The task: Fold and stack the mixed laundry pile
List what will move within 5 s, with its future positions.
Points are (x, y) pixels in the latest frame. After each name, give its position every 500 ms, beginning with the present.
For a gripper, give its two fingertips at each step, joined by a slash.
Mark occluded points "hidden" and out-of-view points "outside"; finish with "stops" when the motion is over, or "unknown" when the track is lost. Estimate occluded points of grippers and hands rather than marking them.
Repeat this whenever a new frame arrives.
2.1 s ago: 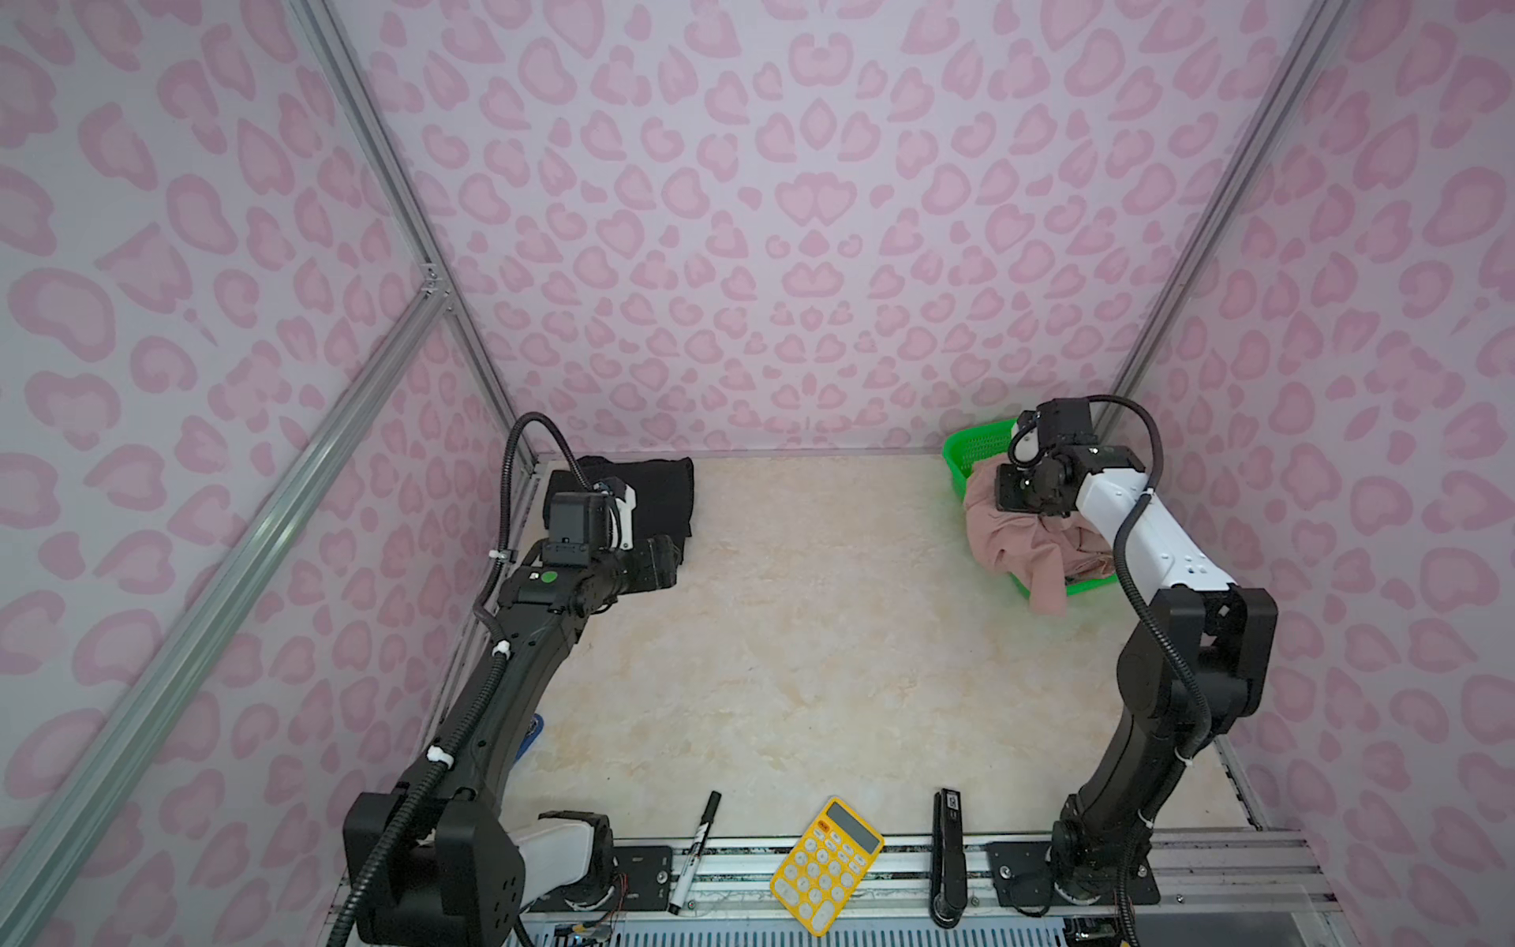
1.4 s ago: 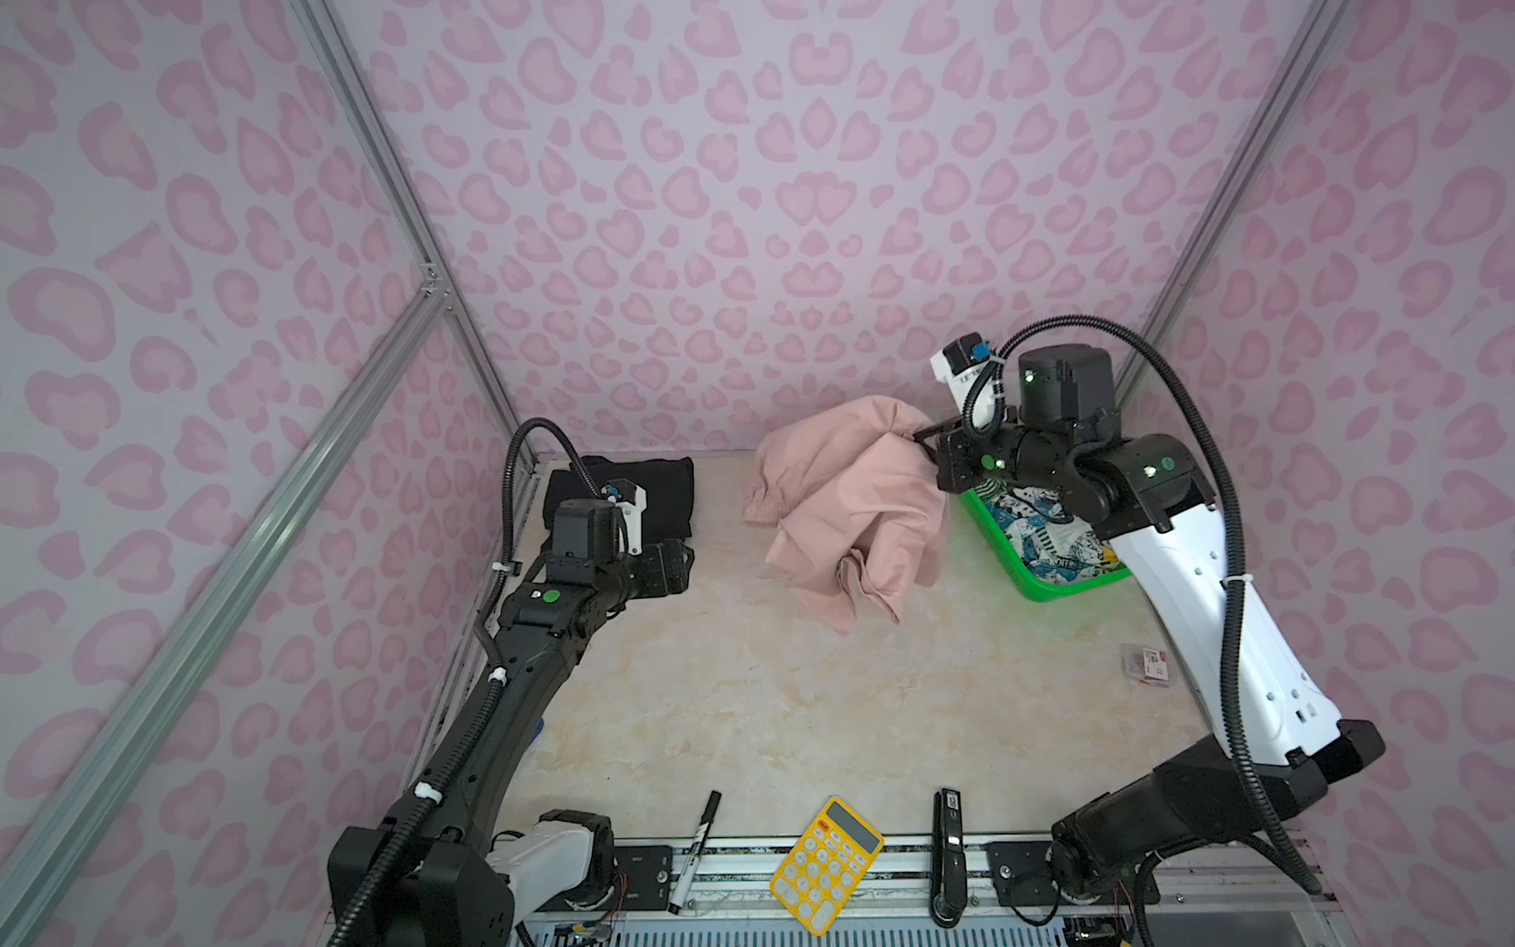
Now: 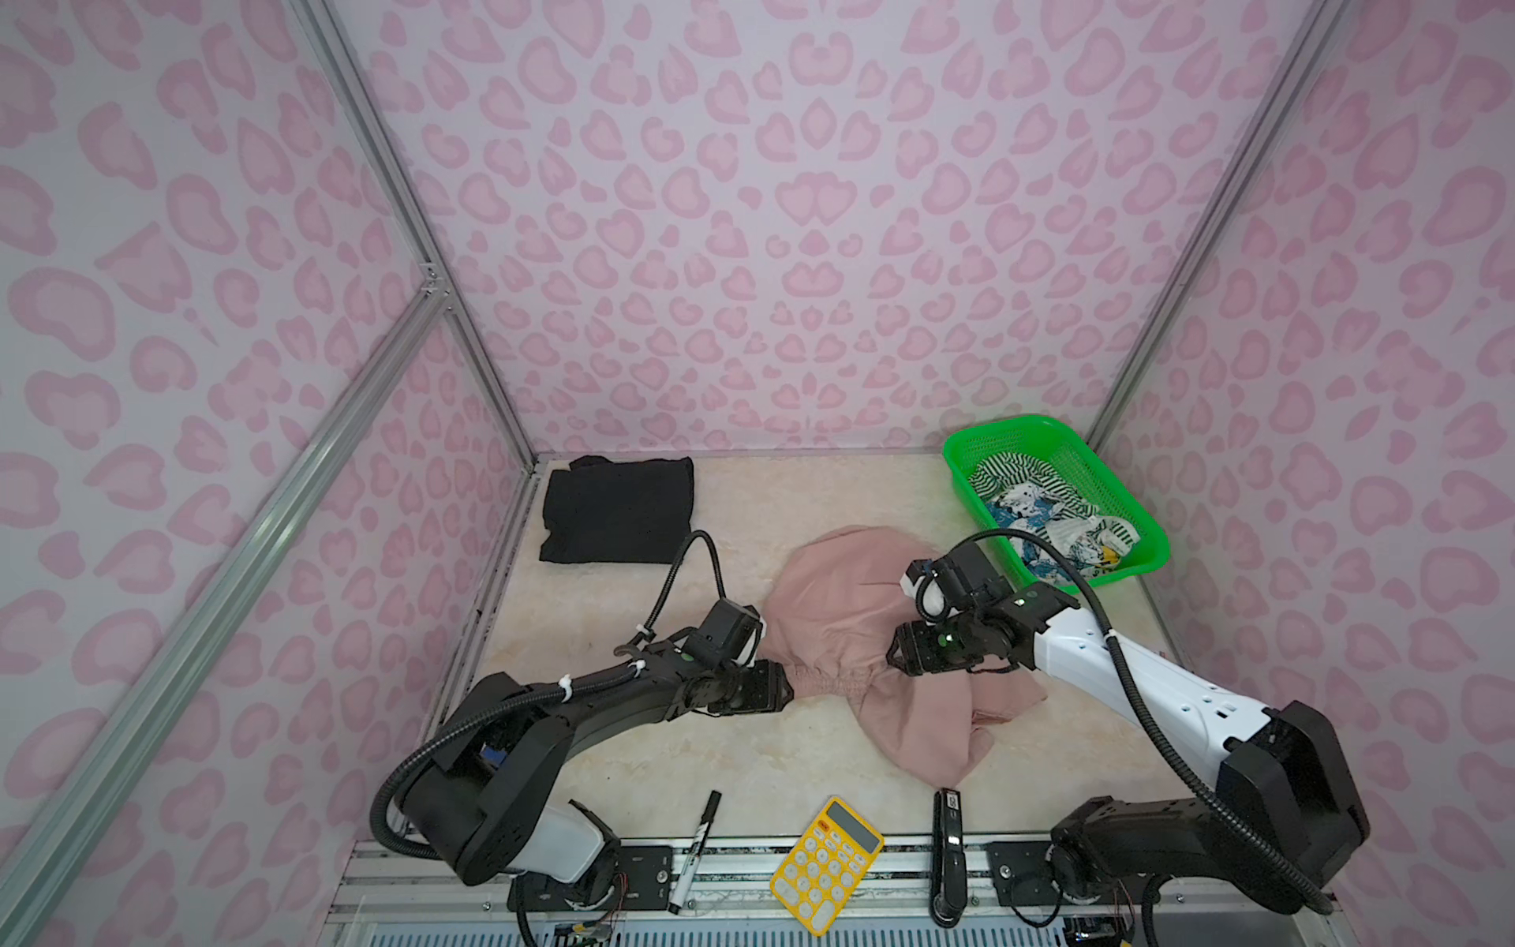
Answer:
pink drawstring shorts: (890, 646) (895, 644) (859, 623) (836, 619) (812, 616) (800, 608) (808, 598) (780, 582) (708, 579) (784, 603) (798, 623)
robot's left gripper: (761, 699)/(792, 696) (785, 661)/(785, 661) (742, 549)/(744, 549) (741, 538)/(743, 537) (749, 513)/(750, 512) (752, 494)/(753, 494) (756, 488)/(758, 488) (731, 459)/(733, 459) (716, 381)/(717, 380) (753, 450)/(791, 447) (687, 607)/(727, 603)
robot's right gripper: (888, 659)/(919, 655) (922, 665)/(950, 663) (956, 594)/(957, 594) (901, 619)/(927, 612) (786, 603)/(822, 582) (739, 560)/(787, 538) (827, 506)/(830, 505) (782, 542)/(784, 540) (790, 465)/(791, 464) (906, 556)/(925, 556) (913, 640)/(943, 635)

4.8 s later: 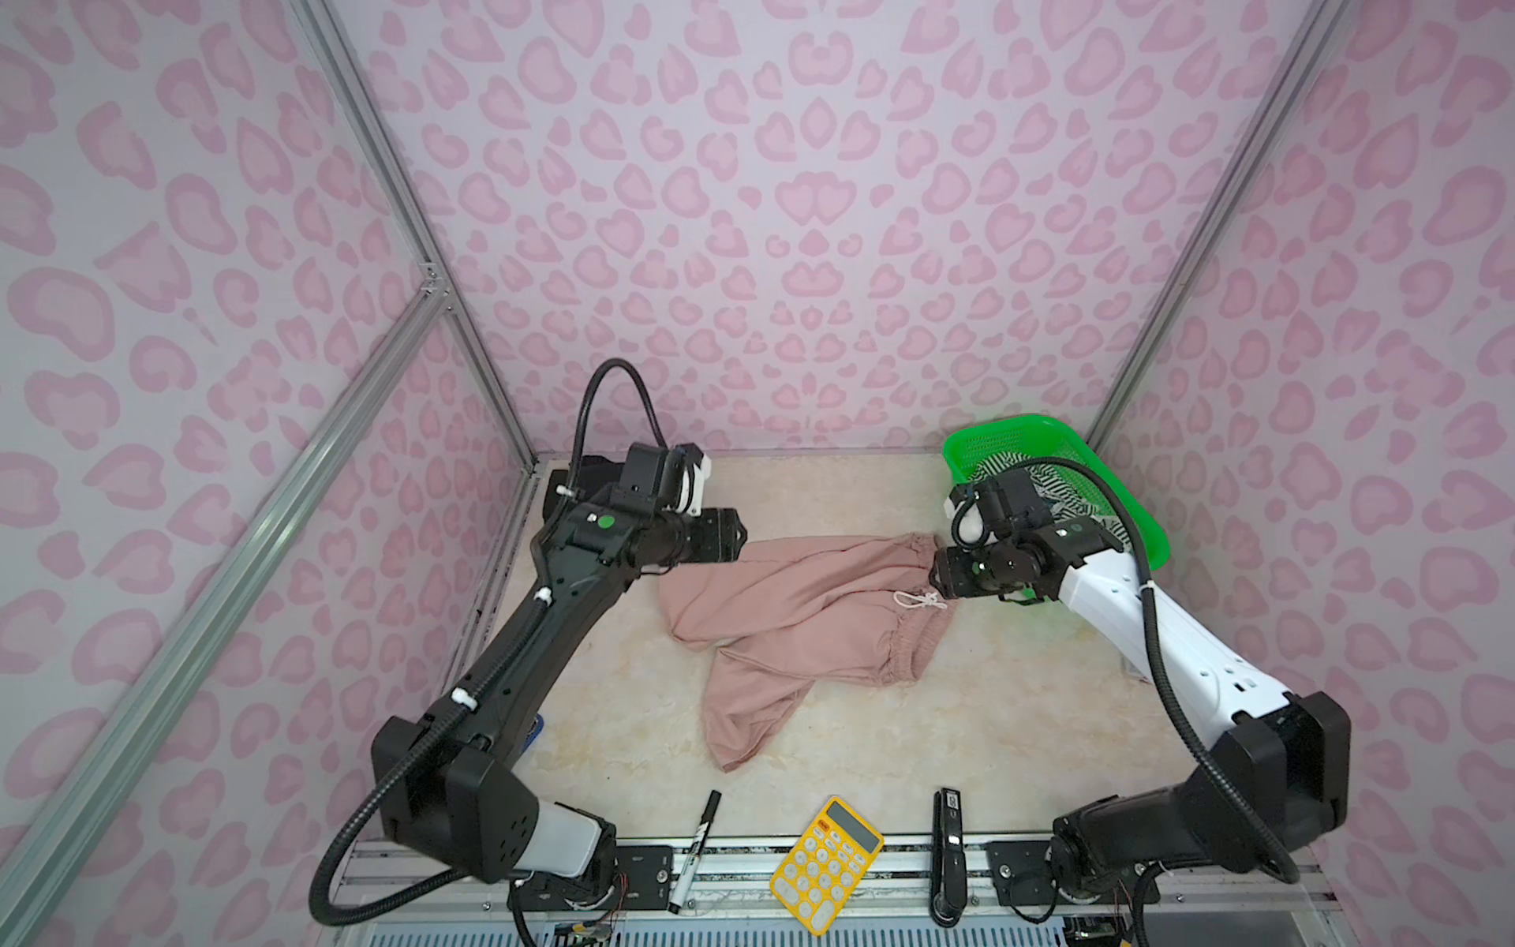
pink drawstring shorts: (798, 623) (798, 623) (793, 623) (833, 627) (836, 627) (839, 624) (840, 621) (842, 608) (844, 555) (836, 514) (821, 494)
robot's left gripper: (704, 537)/(745, 535) (676, 638)/(715, 631) (672, 659)/(711, 650) (676, 653)/(715, 646) (677, 662)/(715, 655) (700, 699)/(740, 697) (730, 767)/(767, 761) (767, 750)/(767, 750) (663, 516)/(664, 516) (632, 539)/(633, 539) (643, 479)/(644, 479)
robot's right gripper: (929, 580)/(960, 576) (900, 674)/(926, 673) (896, 647)/(898, 647) (949, 687)/(978, 692) (946, 684)/(989, 699) (959, 670)/(961, 670) (961, 665)/(962, 665) (965, 655)/(967, 656) (997, 513)/(998, 513) (995, 539)/(996, 539) (934, 455)/(936, 456)

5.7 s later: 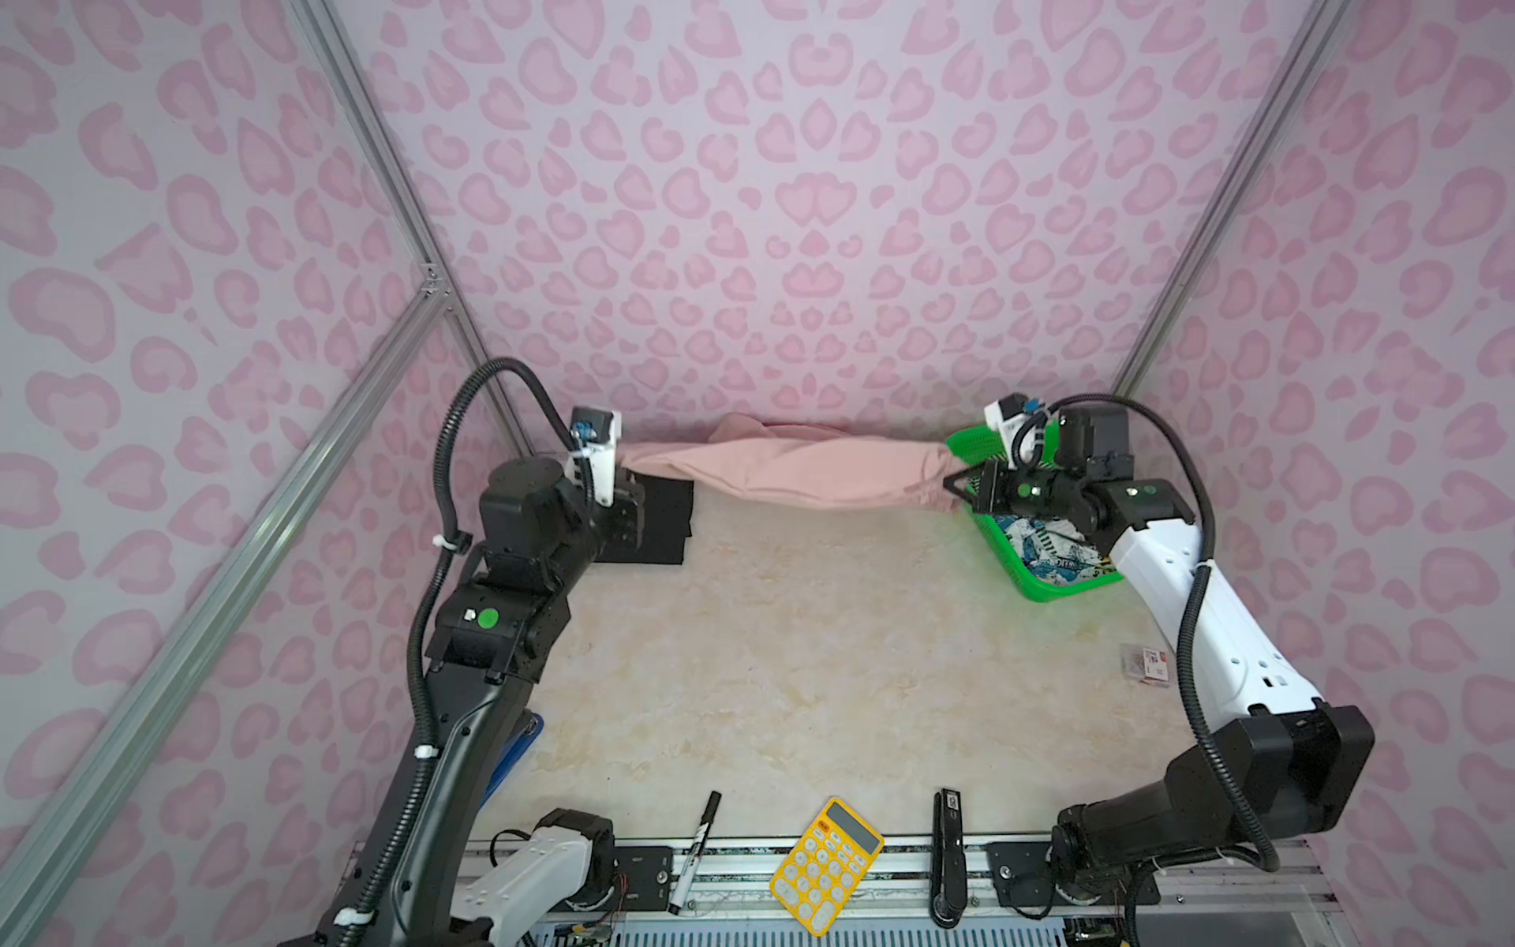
pink drawstring shorts: (800, 466) (840, 576) (837, 597) (829, 613) (829, 618) (836, 630) (836, 630) (828, 632) stops
robot's left gripper: (629, 464)/(630, 464) (684, 634)/(684, 634) (698, 662)/(707, 661) (660, 634)/(695, 627) (683, 602)/(704, 596) (707, 570)/(736, 562) (735, 501)/(761, 498) (723, 550)/(723, 550) (680, 556)/(698, 552) (656, 537)/(687, 530) (650, 663)/(687, 651)
robot's right gripper: (947, 478)/(948, 479) (956, 670)/(960, 671) (970, 676)/(988, 680) (939, 659)/(965, 665) (960, 682)/(979, 687) (980, 673)/(1002, 680) (978, 585)/(1009, 590) (965, 577)/(992, 581) (953, 583)/(979, 585) (946, 547)/(977, 544) (970, 671)/(1014, 670)

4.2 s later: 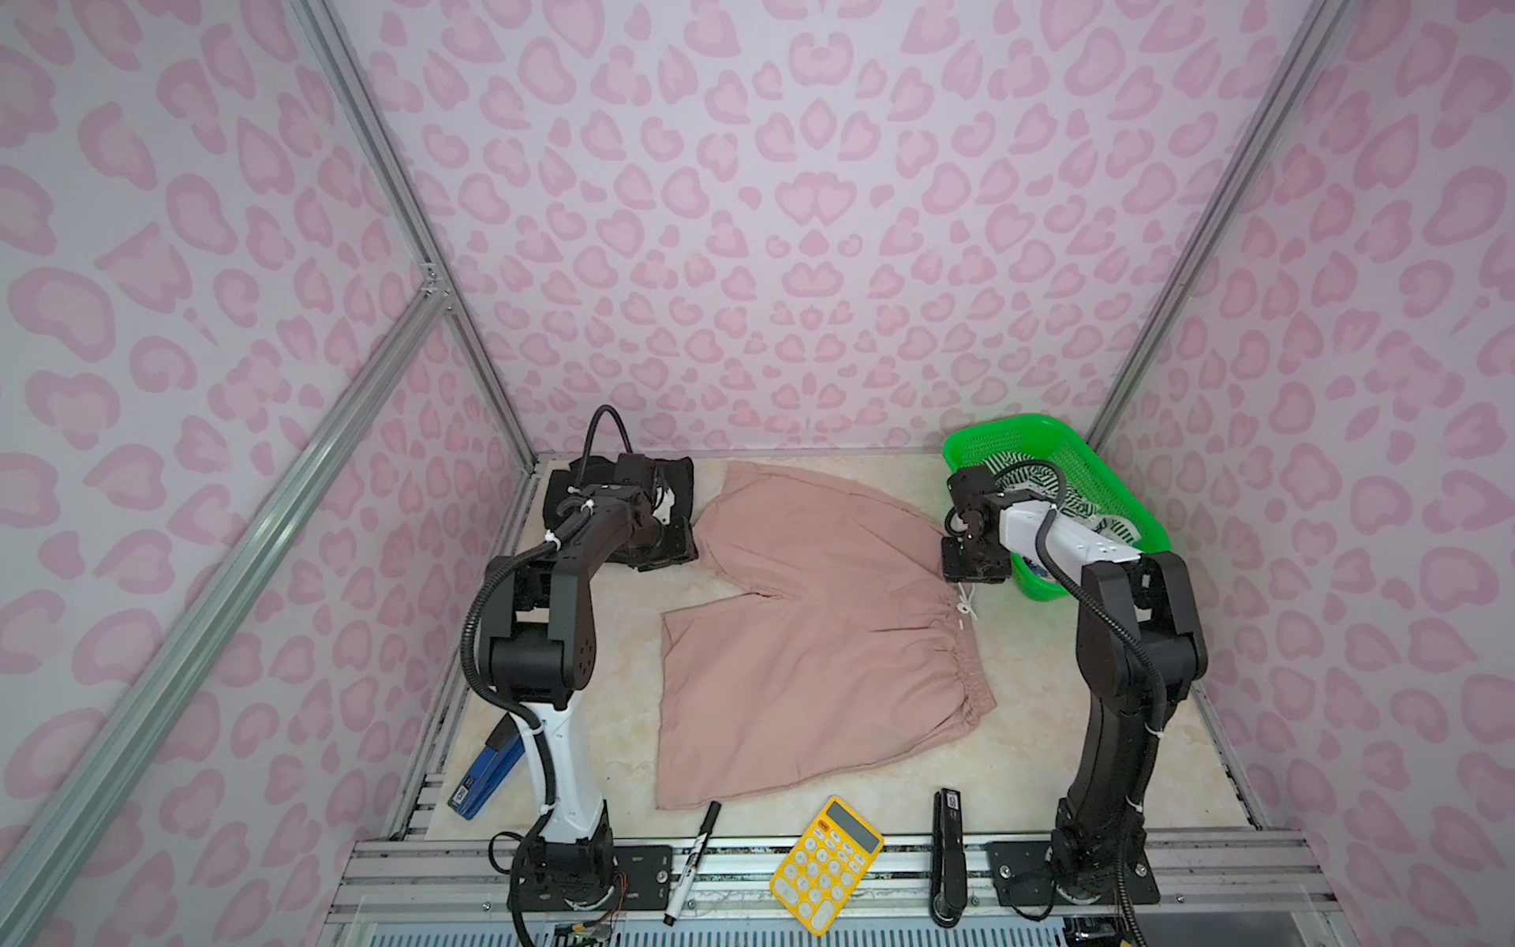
pink drawstring shorts: (817, 634) (817, 634) (817, 634) (817, 631) (819, 605) (821, 596) (821, 594) (823, 593) (827, 589) (833, 589) (840, 605)
robot's left gripper: (673, 561)/(699, 555) (647, 580)/(681, 570) (654, 701)/(693, 688) (666, 755)/(687, 747) (674, 707)/(687, 701) (648, 694)/(681, 680) (637, 734)/(663, 721) (660, 718)/(662, 717) (658, 678)/(659, 678) (639, 686)/(639, 685) (626, 679)/(627, 678)
robot's right gripper: (951, 576)/(978, 577) (957, 575)/(995, 572) (971, 692)/(1017, 694) (962, 703)/(996, 710) (954, 683)/(972, 688) (949, 675)/(984, 683) (943, 671)/(976, 681) (953, 681)/(963, 684) (966, 679)/(967, 680) (981, 680)/(983, 681) (1001, 691)/(1003, 691)

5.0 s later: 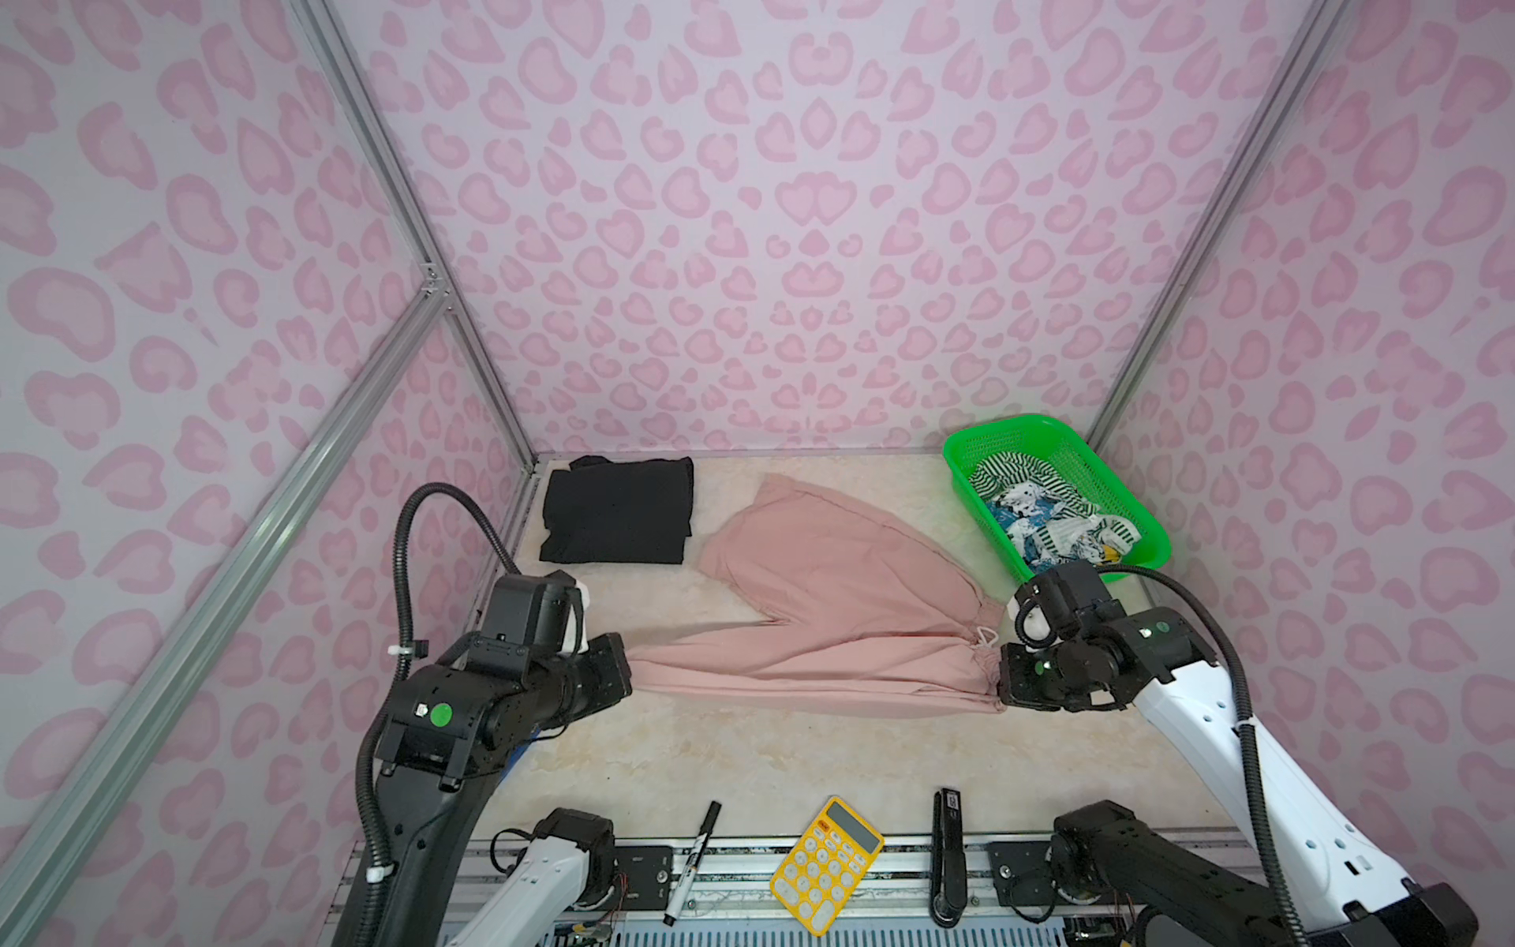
pink drawstring shorts: (840, 606) (819, 575) (851, 572) (862, 571) (862, 571) (862, 571) (862, 571) (857, 575) (857, 575) (825, 602) (797, 619)
robot's left gripper: (627, 671)/(628, 670) (688, 471)/(689, 471) (770, 454)/(771, 454) (741, 466)/(775, 460) (711, 536)/(741, 527) (716, 549)/(738, 542) (721, 547)/(721, 546) (711, 588)/(721, 584) (713, 616)/(745, 604) (706, 618)/(706, 618) (661, 710)/(667, 706)
robot's right gripper: (1002, 690)/(1004, 690) (999, 659)/(1001, 660) (993, 646)/(995, 646) (996, 613)/(1003, 617) (1005, 586)/(1015, 592) (1006, 591)/(1015, 595) (1006, 595)/(1014, 599) (1005, 594)/(1012, 598) (1003, 594)/(1009, 597) (997, 597)/(1003, 599) (956, 592)/(962, 593)

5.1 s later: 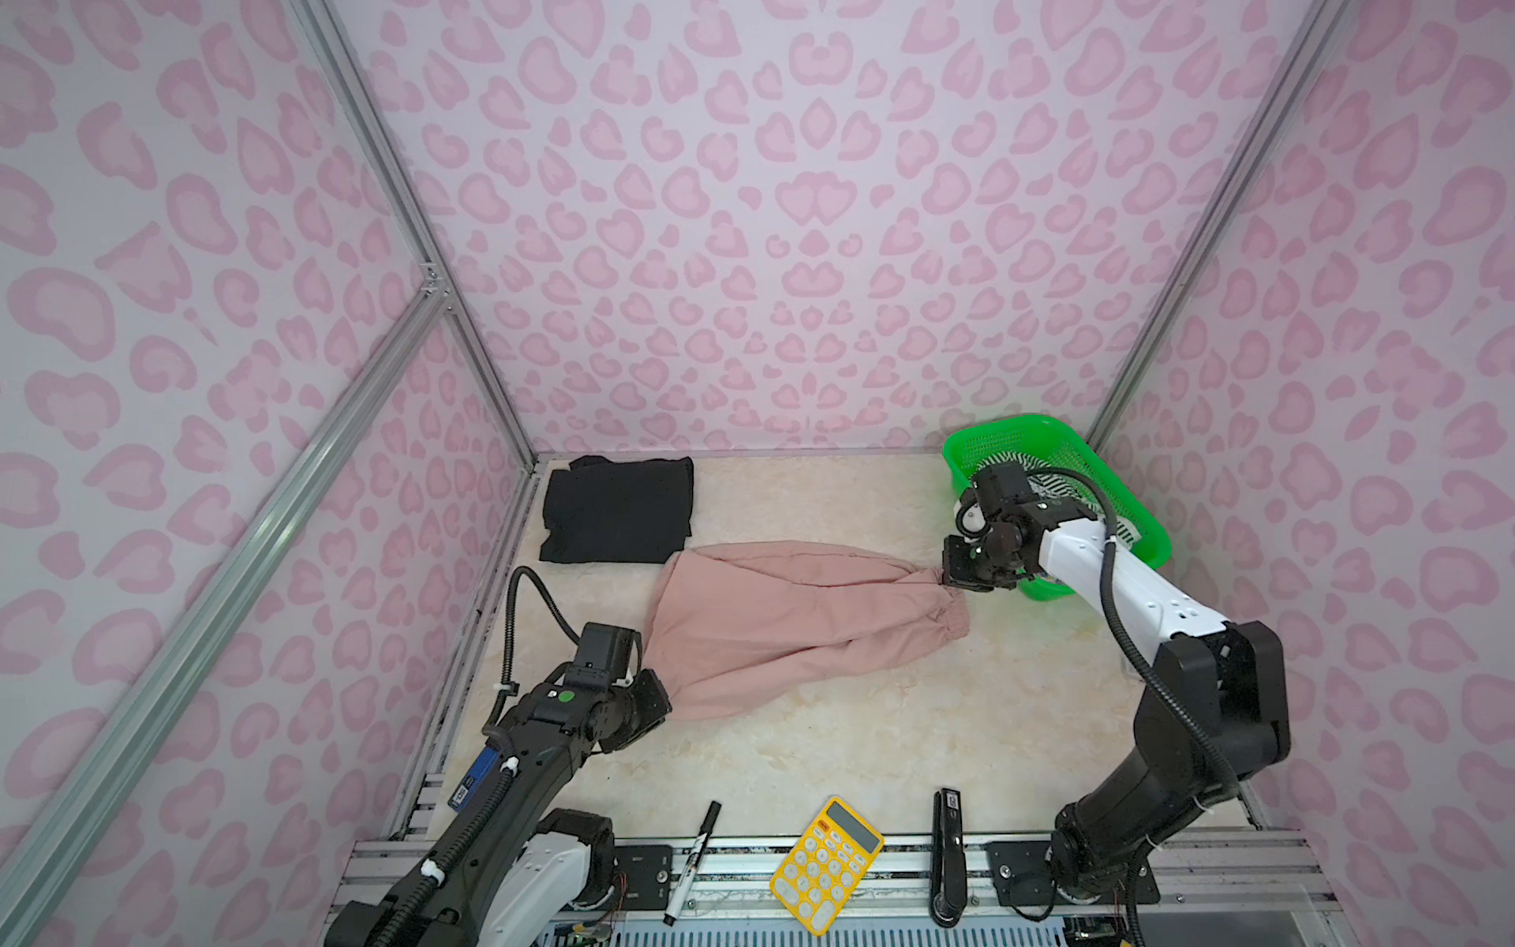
pink drawstring shorts: (793, 620) (788, 618) (788, 618) (790, 620) (819, 647) (831, 658) (831, 658) (831, 658) (829, 656) (824, 652) (819, 646)
robot's left gripper: (656, 711)/(662, 707) (633, 699)/(663, 679) (627, 700)/(658, 682) (643, 703)/(664, 690) (666, 713)/(678, 706) (646, 660)/(683, 644) (703, 571)/(734, 570) (731, 575)/(748, 573) (737, 568)/(737, 568) (730, 549)/(731, 549) (709, 528)/(710, 528)
robot's right gripper: (945, 580)/(950, 581) (912, 560)/(949, 564) (946, 601)/(978, 604) (934, 624)/(948, 627) (993, 673)/(994, 674) (1010, 643)/(1045, 648) (997, 625)/(1024, 629) (995, 628)/(1022, 635) (987, 616)/(1017, 626) (979, 613)/(1000, 621) (988, 582)/(990, 582)

